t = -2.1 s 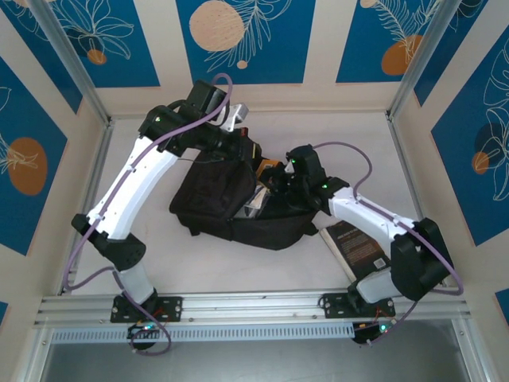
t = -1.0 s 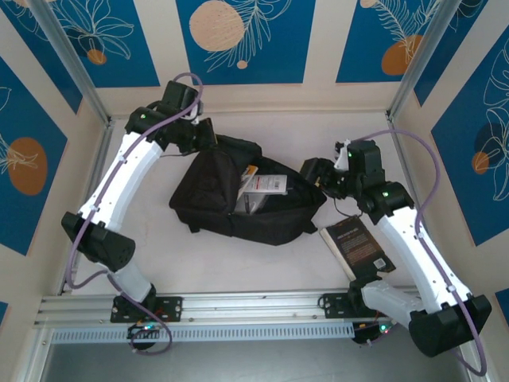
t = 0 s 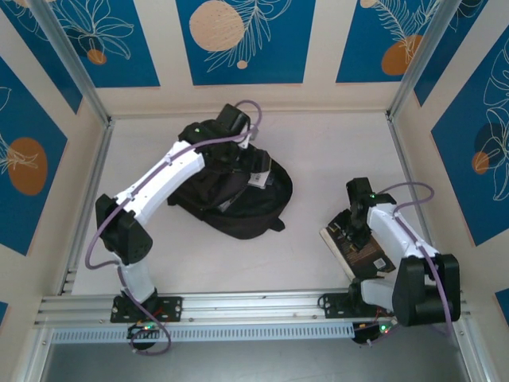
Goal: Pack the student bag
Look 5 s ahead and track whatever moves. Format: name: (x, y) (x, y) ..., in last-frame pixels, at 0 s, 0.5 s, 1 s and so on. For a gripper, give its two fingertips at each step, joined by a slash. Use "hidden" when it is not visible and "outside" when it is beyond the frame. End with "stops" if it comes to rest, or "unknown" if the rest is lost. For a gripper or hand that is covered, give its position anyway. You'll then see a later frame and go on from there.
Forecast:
dark brown paperback book: (358, 250) (347, 249) (312, 246) (312, 246) (314, 244) (305, 244) (303, 244) (303, 245) (303, 245) (303, 244) (299, 239)
robot's left gripper: (245, 167)/(265, 167) (245, 181)/(265, 184) (263, 203)/(275, 205) (288, 261)/(288, 261) (284, 249)/(284, 249) (284, 227)/(286, 228) (274, 238)/(277, 239) (278, 241)/(280, 242) (277, 241)/(280, 242) (278, 242)/(280, 243) (274, 245)/(276, 246)
robot's right gripper: (336, 230)/(351, 244) (316, 232)/(330, 245) (297, 213)/(310, 226) (325, 211)/(339, 226) (325, 219)/(338, 235) (313, 236)/(328, 252) (312, 238)/(327, 252) (309, 242)/(327, 253) (314, 246)/(333, 255) (312, 244)/(329, 255) (308, 226)/(322, 237)

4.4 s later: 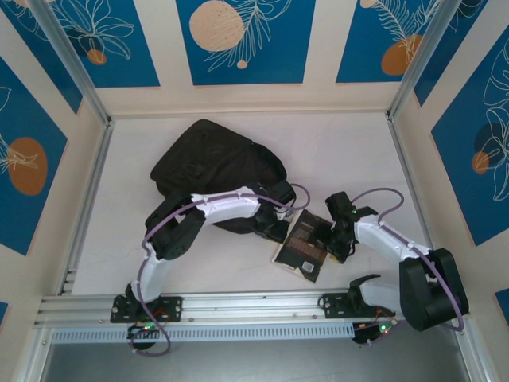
dark brown paperback book: (304, 245) (299, 240) (295, 236) (300, 234) (306, 210) (293, 186) (278, 172) (277, 172) (270, 159) (267, 137) (275, 146)
robot's left gripper: (278, 242)/(280, 242) (274, 244)/(276, 245) (272, 246)/(274, 246) (274, 246)/(276, 247) (272, 232)/(286, 236) (251, 181)/(271, 180) (255, 174)/(265, 173) (264, 172)/(264, 172) (259, 159)/(260, 158) (258, 142)/(259, 141) (257, 146)/(258, 144)
robot's right gripper: (312, 245)/(330, 255) (307, 230)/(323, 241) (303, 219)/(313, 231) (298, 230)/(305, 239) (309, 221)/(311, 222) (289, 185)/(290, 185) (280, 177)/(280, 177) (283, 178)/(283, 178) (286, 171)/(289, 174) (280, 153)/(279, 161) (284, 152)/(284, 153)

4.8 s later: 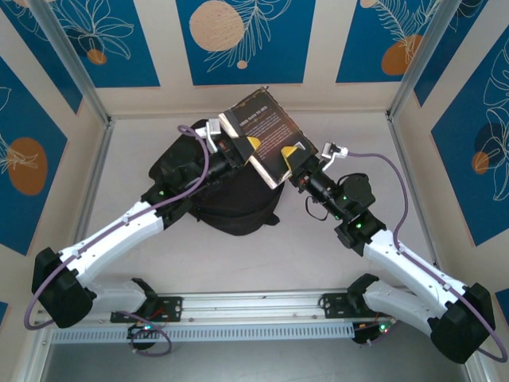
dark brown paperback book: (267, 138) (290, 162) (313, 185) (335, 208) (331, 207) (327, 205) (322, 202) (317, 201) (315, 202) stops
robot's left gripper: (258, 143)/(258, 142) (255, 155)/(269, 150) (252, 201)/(271, 211) (250, 206)/(264, 216) (255, 207)/(255, 207) (251, 194)/(251, 194) (251, 194)/(251, 194) (255, 198)/(255, 198) (259, 198)/(259, 198) (263, 201)/(264, 201) (265, 201)/(265, 201)
robot's right gripper: (284, 149)/(283, 153) (311, 165)/(311, 166) (343, 205)/(344, 207) (341, 210)/(343, 212) (338, 211)/(339, 213) (336, 208)/(337, 210) (332, 206)/(332, 208) (328, 204)/(329, 206) (327, 205)/(328, 207) stops

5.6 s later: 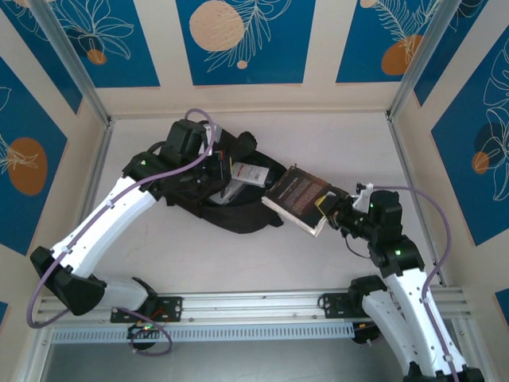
dark brown paperback book: (305, 200) (275, 191) (255, 176) (245, 173) (237, 175) (218, 172) hidden hidden hidden hidden hidden
robot's left gripper: (229, 165)/(229, 165) (229, 165)/(229, 165) (229, 159)/(229, 159) (227, 154)/(227, 154) (220, 148)/(220, 148) (234, 157)/(234, 157) (237, 163)/(237, 163) (248, 179)/(259, 176) (192, 175)/(208, 168) (144, 213)/(158, 199) (145, 216)/(159, 202)
robot's right gripper: (317, 202)/(318, 203) (288, 190)/(289, 192) (266, 174)/(267, 176) (250, 169)/(251, 171) (249, 173)/(250, 175) (222, 165)/(225, 170) (239, 167)/(246, 177) (287, 185)/(295, 191) (235, 216)/(244, 213) (210, 225)/(223, 222) (212, 219)/(226, 217)

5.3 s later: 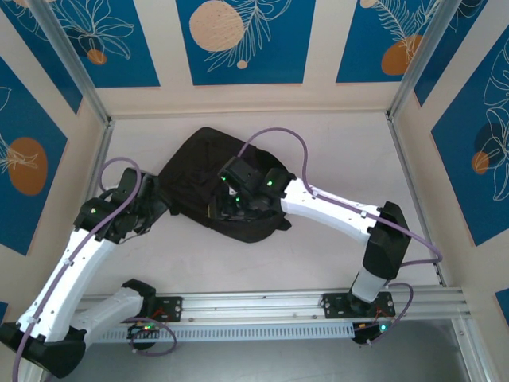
robot's left gripper: (147, 216)/(162, 202) (149, 220)/(163, 205) (149, 222)/(163, 207) (162, 223)/(179, 205) (178, 208)/(186, 200) (184, 201)/(184, 201) (181, 198)/(181, 198) (183, 182)/(193, 177) (185, 215)/(193, 208) (197, 220)/(205, 213) (204, 216)/(205, 215)
robot's right gripper: (214, 214)/(230, 215) (204, 223)/(219, 226) (205, 227)/(215, 229) (211, 225)/(212, 225) (211, 224)/(211, 224) (229, 224)/(229, 224) (257, 234)/(257, 234) (237, 239)/(237, 239) (218, 237)/(218, 237) (219, 240)/(219, 240) (226, 243)/(226, 243)

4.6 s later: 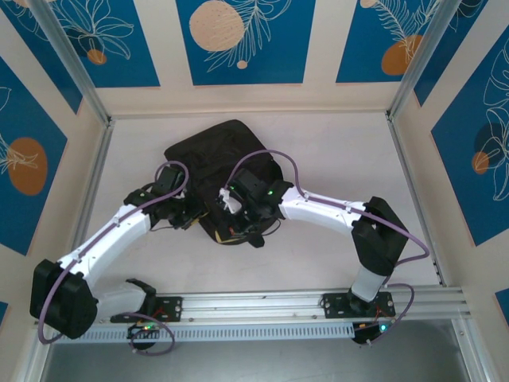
black backpack: (227, 181) (227, 181) (227, 181) (223, 181) (217, 181) (217, 181) (217, 181) (214, 181) (209, 181) (205, 181) (205, 181)
robot's left gripper: (198, 219)/(206, 213) (204, 216)/(204, 216) (202, 218)/(202, 218) (189, 209)/(189, 209) (169, 210)/(179, 205) (181, 228)/(190, 220) (186, 224)/(186, 224) (182, 223)/(182, 223) (162, 204)/(162, 204) (157, 222)/(169, 212) (167, 236)/(177, 227)
robot's right gripper: (219, 240)/(219, 240) (229, 243)/(229, 243) (246, 239)/(246, 239) (230, 241)/(230, 241) (199, 227)/(200, 227) (202, 231)/(203, 231) (216, 242)/(216, 242) (234, 232)/(234, 232) (213, 234)/(213, 234) (199, 227)/(199, 227) (200, 226)/(200, 226)

